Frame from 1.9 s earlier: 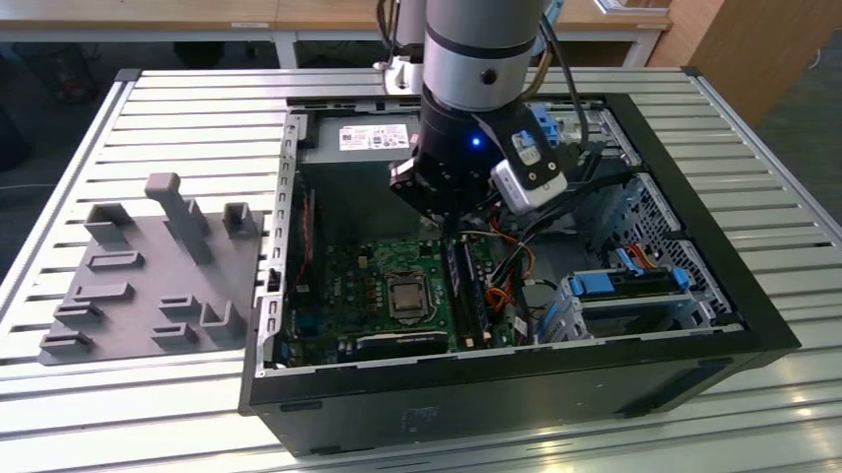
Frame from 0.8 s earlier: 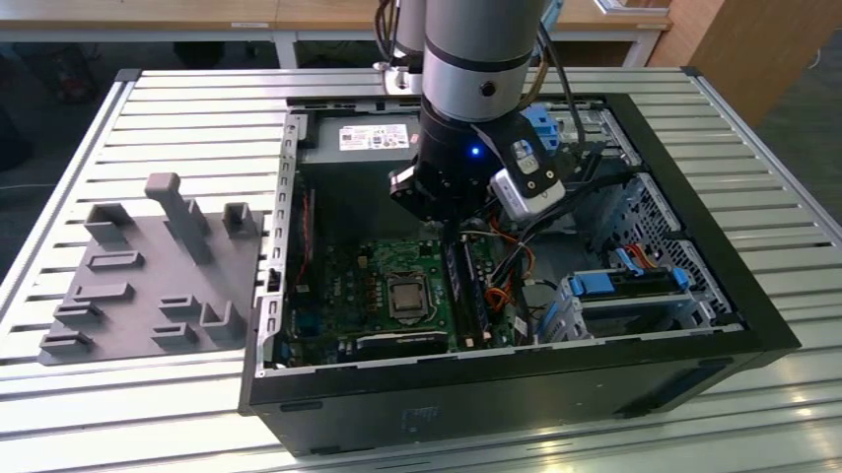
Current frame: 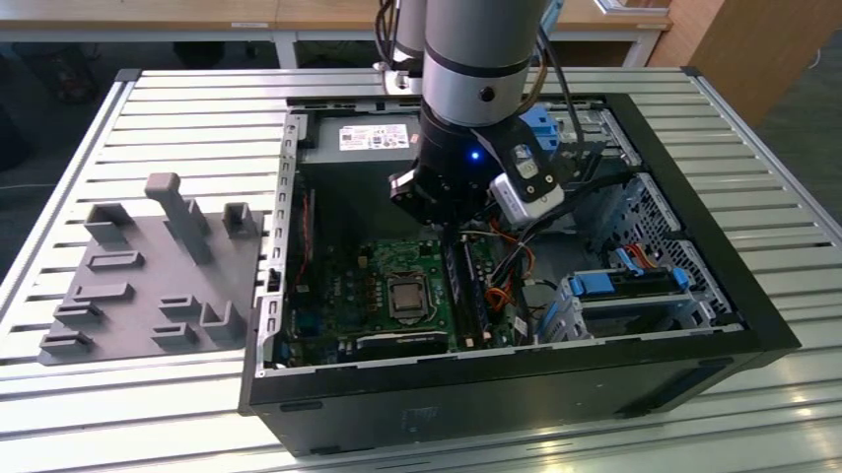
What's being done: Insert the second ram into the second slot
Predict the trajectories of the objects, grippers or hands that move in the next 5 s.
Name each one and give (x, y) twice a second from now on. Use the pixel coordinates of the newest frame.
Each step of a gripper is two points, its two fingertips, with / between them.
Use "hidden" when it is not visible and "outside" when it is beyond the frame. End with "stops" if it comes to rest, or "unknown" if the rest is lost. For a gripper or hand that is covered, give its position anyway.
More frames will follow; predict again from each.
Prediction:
RAM stick: (451, 265) (451, 268) (451, 271) (451, 274) (452, 276) (453, 279) (454, 281) stops
gripper: (450, 240)/(449, 240) (451, 242)/(449, 242) (451, 245)/(449, 245) (451, 249)/(450, 249) (451, 252)/(450, 252) (452, 257)/(451, 257) (453, 259)/(452, 259) (453, 262)/(452, 262) stops

